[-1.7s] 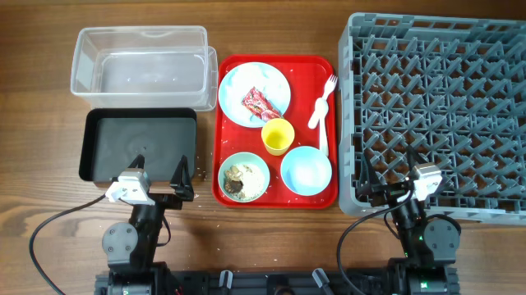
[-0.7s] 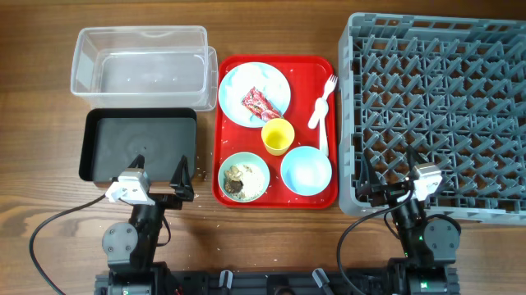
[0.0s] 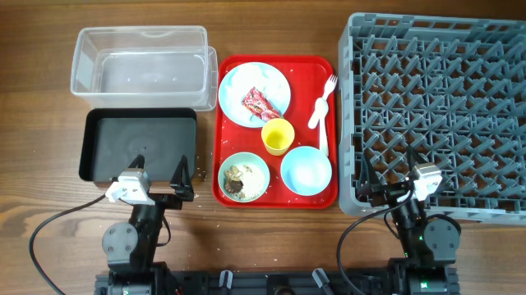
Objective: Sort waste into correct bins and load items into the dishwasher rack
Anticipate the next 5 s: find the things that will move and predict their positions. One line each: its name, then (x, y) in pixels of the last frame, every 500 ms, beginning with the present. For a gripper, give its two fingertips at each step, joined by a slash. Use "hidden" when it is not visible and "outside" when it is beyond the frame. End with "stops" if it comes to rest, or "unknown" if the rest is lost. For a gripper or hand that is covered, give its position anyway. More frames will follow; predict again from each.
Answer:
robot's left gripper: (143, 156)/(183, 157) (143, 156)/(183, 157) (143, 156)/(183, 157) (143, 156)/(183, 157) (143, 156)/(183, 157) (143, 156)/(183, 157) (138, 157)/(179, 156) (144, 147)/(187, 153) (151, 79)/(196, 89) (230, 55)/(265, 68) (247, 82)/(277, 99)
robot's right gripper: (365, 151)/(407, 144) (365, 151)/(407, 144) (365, 151)/(407, 144) (365, 151)/(407, 144) (365, 151)/(407, 144) (365, 151)/(407, 144) (364, 151)/(406, 144) (361, 151)/(399, 142) (372, 138)/(421, 123) (361, 120)/(404, 114) (355, 126)/(396, 122)

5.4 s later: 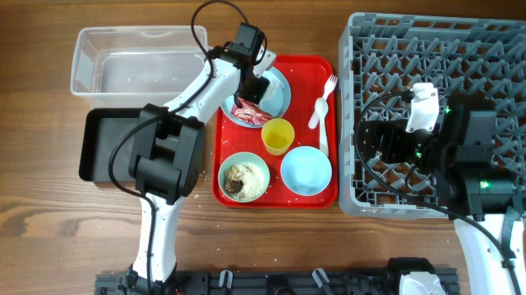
crumpled white napkin: (256, 84) (237, 39) (148, 75) stops
red snack wrapper: (251, 112) (247, 114) (247, 114) (253, 111) (254, 112) (260, 112) (260, 110) (249, 108) (251, 109) (254, 111) (205, 95)
robot's left gripper: (255, 92)/(255, 92) (233, 37)/(233, 37) (147, 59)/(184, 55) (217, 72)/(256, 65) (241, 103)/(273, 95) (257, 108)/(266, 106) (253, 105)/(253, 105) (205, 67)/(211, 65) (241, 105)/(267, 100) (255, 107)/(255, 107) (221, 63)/(221, 63)

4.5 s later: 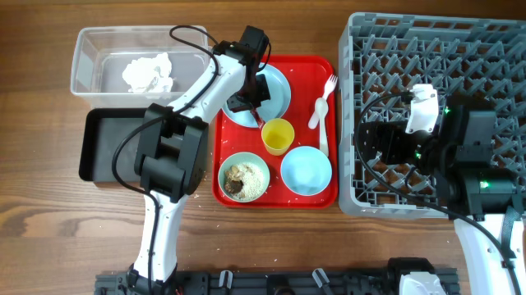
red snack wrapper: (254, 111) (205, 95) (156, 80) (173, 82) (173, 82) hidden hidden hidden hidden hidden hidden
yellow cup: (278, 136) (278, 136) (278, 136) (278, 136) (277, 134) (277, 115) (278, 85) (310, 94) (363, 110) (404, 139) (405, 157)
robot's left gripper: (255, 107)/(255, 107) (221, 63)/(221, 63) (142, 64)/(176, 44) (226, 101)/(260, 99) (262, 136)/(264, 136) (264, 92)/(264, 92) (270, 86)/(270, 86) (286, 97)/(286, 97) (278, 102)/(287, 96) (223, 107)/(245, 105) (225, 109)/(249, 110)
robot's right gripper: (356, 128)/(394, 124) (356, 127)/(394, 124) (356, 127)/(394, 124) (356, 125)/(395, 122) (356, 127)/(394, 124) (328, 104)/(353, 92) (294, 109)/(300, 81) (287, 100)/(290, 81) (364, 79)/(373, 80) (417, 144)/(446, 155) (391, 146)/(430, 158)

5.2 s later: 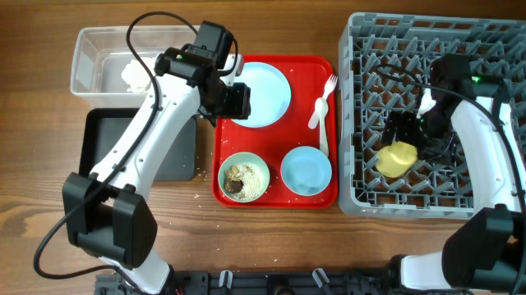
green bowl: (244, 177) (244, 177) (242, 171) (230, 161) (187, 138) (165, 127) (172, 123) (185, 120) (219, 141) (246, 154) (248, 155)
rice and food scraps: (243, 180) (243, 180) (241, 174) (230, 165) (183, 146) (154, 151) (151, 150) stops
robot's left gripper: (227, 112)/(249, 113) (265, 159)/(280, 162) (261, 164)/(271, 163) (260, 166)/(260, 166) (191, 124)/(191, 124) (148, 110)/(148, 110) (135, 99)/(134, 99) (178, 109)/(178, 109) (254, 148)/(254, 148) (265, 156)/(272, 157) (199, 123)/(234, 115)
robot's right gripper: (386, 144)/(429, 156) (405, 118)/(454, 130) (404, 120)/(453, 131) (404, 121)/(453, 132) (404, 121)/(453, 131) (403, 121)/(452, 131) (403, 121)/(452, 131) (402, 121)/(451, 130) (402, 121)/(452, 130) (399, 118)/(448, 126) (340, 92)/(378, 95)

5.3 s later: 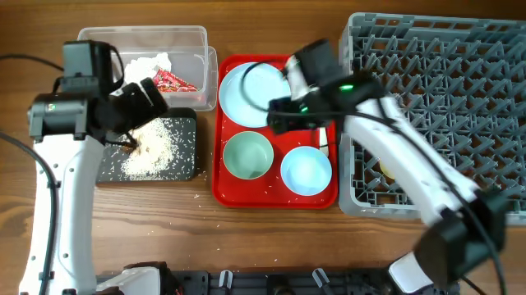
green bowl: (248, 155) (249, 154) (250, 152) (272, 124) (308, 105) (329, 93) hidden (396, 34) (381, 44) (369, 70) (368, 69)
robot's right gripper: (270, 122)/(300, 116) (268, 146)/(278, 142) (274, 142)/(275, 142) (293, 118)/(293, 118) (312, 105)/(312, 105) (387, 100)/(387, 100) (442, 32)/(442, 32) (406, 29)/(406, 29) (372, 40)/(379, 35) (366, 31)/(387, 22) (289, 92)/(319, 84)

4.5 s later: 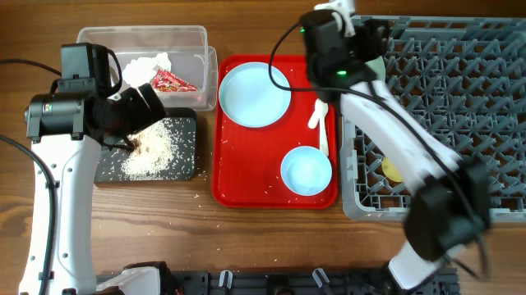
light blue bowl: (306, 170) (306, 170) (306, 170) (306, 170) (306, 170) (302, 170) (299, 166) (324, 144) (350, 125) (362, 122) (384, 111)
robot's right gripper: (366, 31)/(387, 22) (289, 92)/(319, 84) (296, 143)/(317, 141) (306, 170)/(330, 167) (310, 193)/(328, 194) (318, 183)/(328, 185) (321, 178)/(322, 178) (365, 143)/(365, 143) (383, 131)/(383, 132) (391, 131)/(391, 131) (444, 87)/(444, 87)

